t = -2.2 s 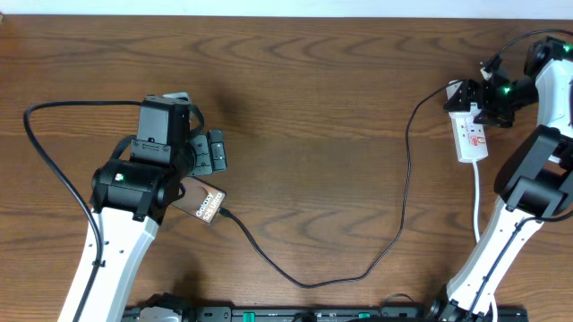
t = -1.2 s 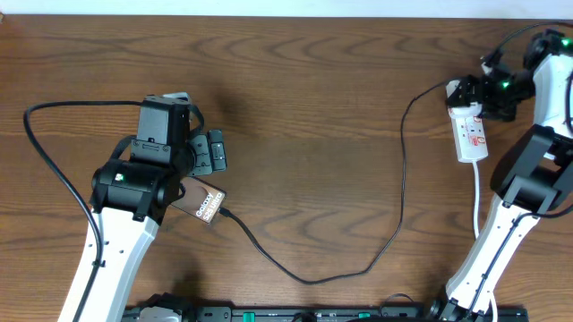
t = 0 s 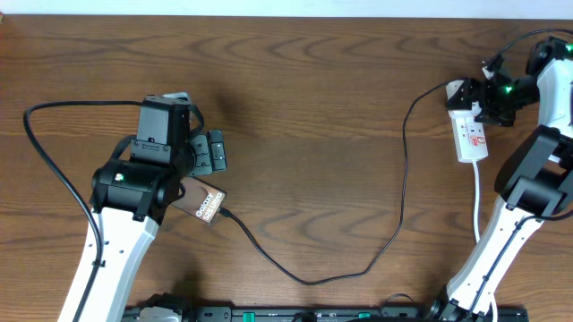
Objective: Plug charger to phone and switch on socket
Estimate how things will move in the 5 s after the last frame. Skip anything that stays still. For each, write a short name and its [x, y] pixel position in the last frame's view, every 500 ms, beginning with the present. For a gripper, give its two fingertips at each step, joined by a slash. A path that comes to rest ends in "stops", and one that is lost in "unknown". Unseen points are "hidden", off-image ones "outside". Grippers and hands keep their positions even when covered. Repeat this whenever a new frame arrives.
robot's left gripper: [169, 146]/[219, 142] [169, 146]/[219, 142] [169, 146]/[219, 142] [169, 146]/[219, 142] [167, 151]/[217, 147] [160, 147]/[211, 144] [143, 161]/[192, 158] [138, 175]/[189, 175] [139, 187]/[187, 183] stops
robot's right gripper: [447, 108]/[476, 121] [477, 98]/[517, 116] [491, 81]/[538, 100] stops

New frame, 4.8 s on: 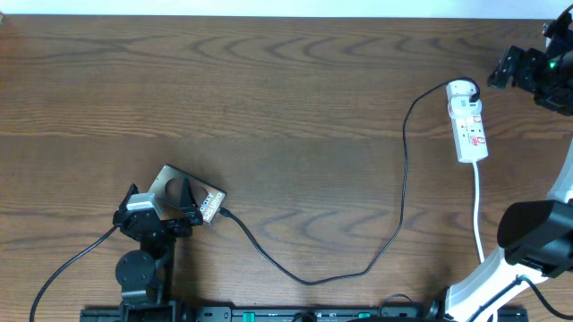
robot's right gripper: [491, 81]/[537, 100] [491, 81]/[537, 101] [495, 80]/[543, 99] [439, 51]/[485, 58] [407, 91]/[461, 84] [409, 161]/[460, 153] [400, 186]/[446, 181] [414, 182]/[461, 183] stops

